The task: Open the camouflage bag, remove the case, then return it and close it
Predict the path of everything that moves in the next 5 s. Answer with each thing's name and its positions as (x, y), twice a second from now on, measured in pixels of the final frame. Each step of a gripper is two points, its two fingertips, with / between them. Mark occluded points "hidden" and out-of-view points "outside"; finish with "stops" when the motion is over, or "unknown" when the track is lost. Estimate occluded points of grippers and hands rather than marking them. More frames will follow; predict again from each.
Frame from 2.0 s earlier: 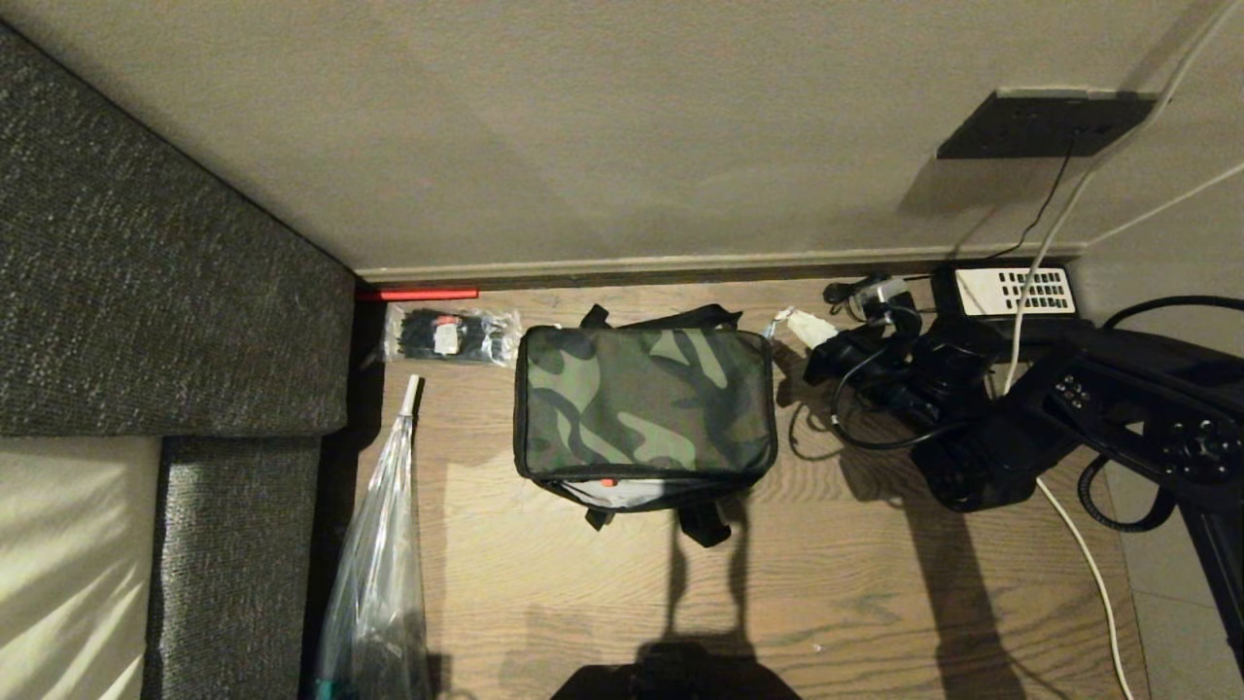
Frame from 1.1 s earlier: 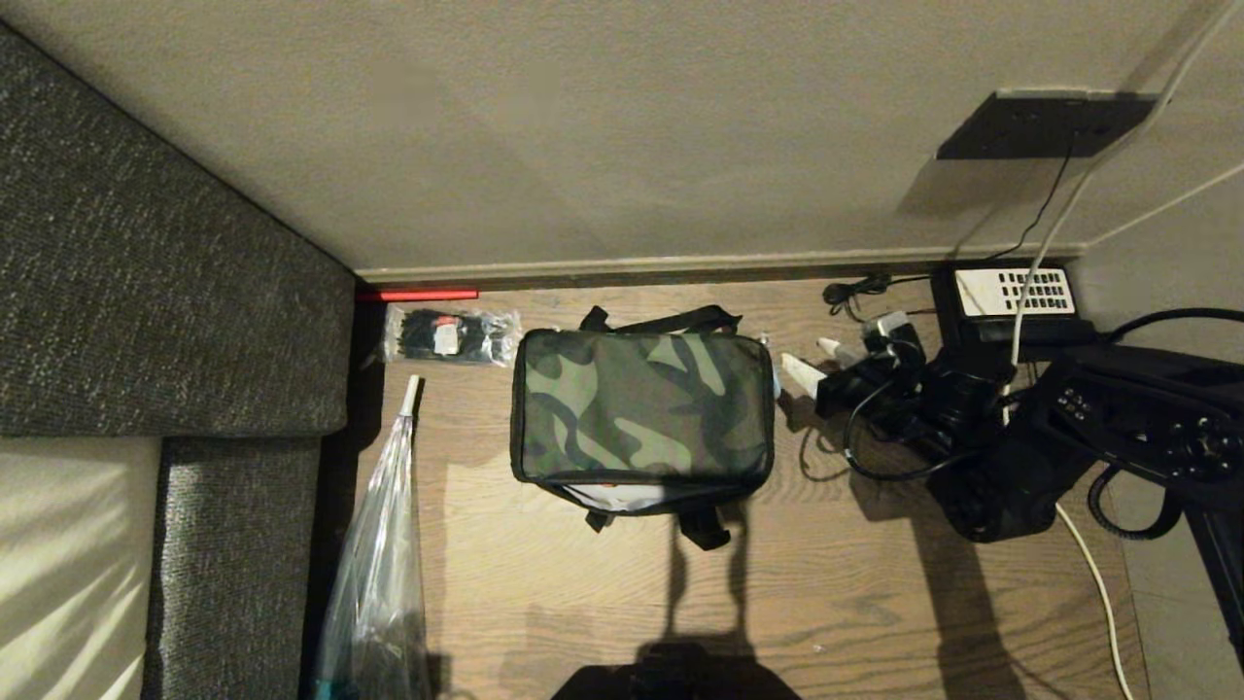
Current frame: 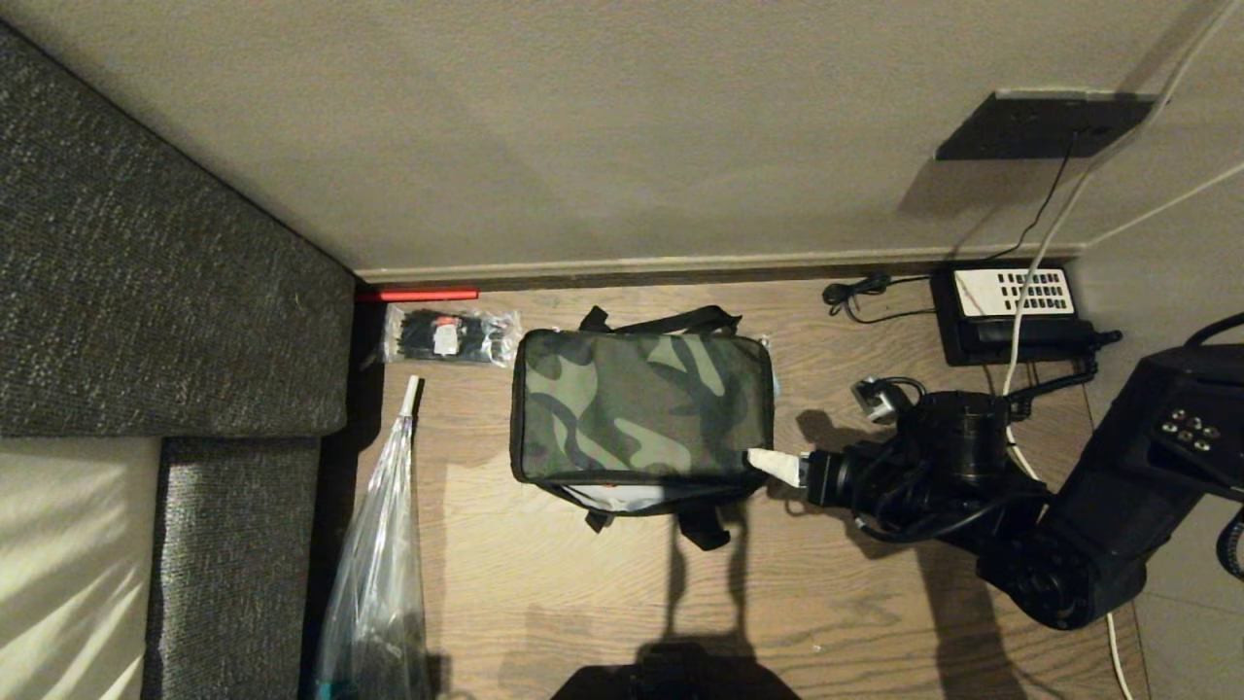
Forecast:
camouflage bag: (643, 420) (643, 419) (642, 419) (642, 416) (649, 381) (655, 354) stops
robot's right gripper: (742, 445)/(794, 442) (705, 438)/(758, 439) (695, 434)/(749, 436) (701, 340)/(742, 378) (726, 220)/(751, 288) (744, 205)/(777, 263) (772, 302)/(791, 327) (886, 429)/(887, 430) (1169, 624)/(1170, 623) outside outside

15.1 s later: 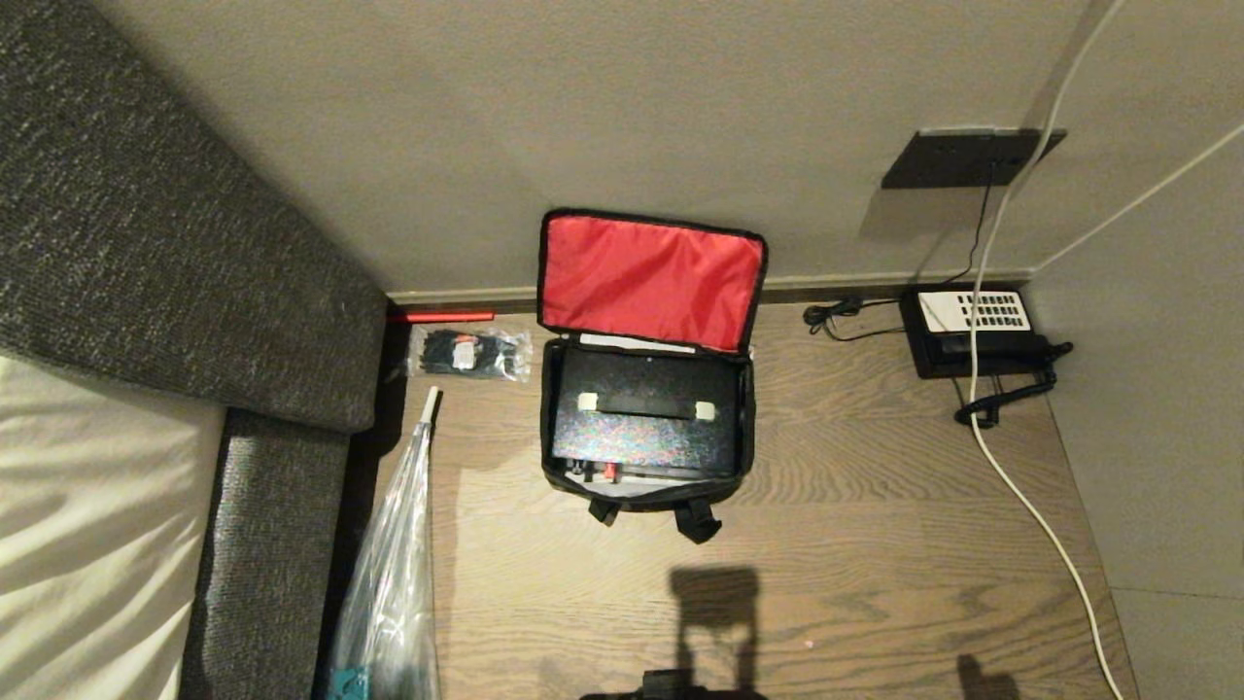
robot's right gripper: outside outside outside (1116, 407)/(1118, 407) (804, 342)/(805, 342) (699, 410)/(740, 382) (693, 413)/(737, 357) (675, 408)/(702, 344) (682, 424)/(707, 363) (651, 415)/(689, 362) (643, 414)/(678, 361)

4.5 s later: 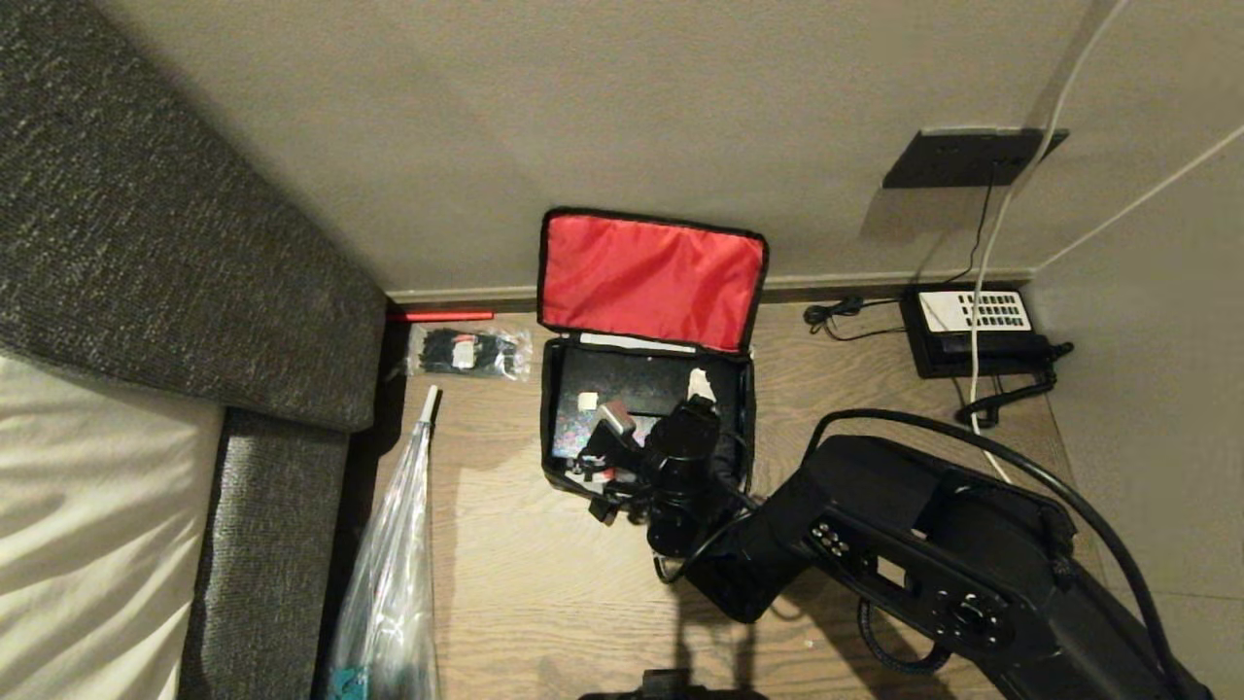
robot's right gripper: (652, 415)/(690, 361) (642, 415)/(677, 362) (660, 397)/(687, 343) (667, 389)/(691, 336) (668, 381)/(694, 329) (669, 381)/(696, 330) stops

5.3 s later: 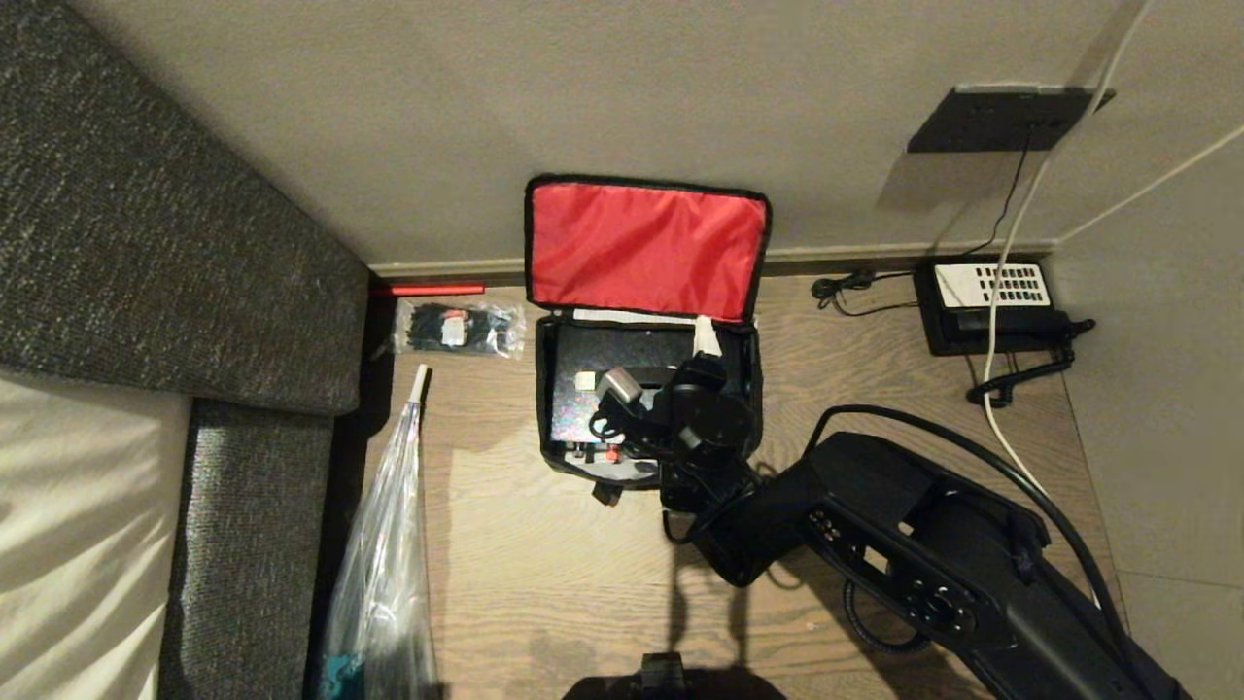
robot's right gripper: (669, 371)/(700, 320) (671, 373)/(699, 323) (667, 376)/(694, 325) (653, 378)/(680, 325) (651, 379)/(675, 325) (660, 360)/(684, 307) (673, 356)/(696, 304) (680, 350)/(690, 327) (678, 342)/(680, 337) (680, 341)/(682, 336) (675, 318)/(677, 312)

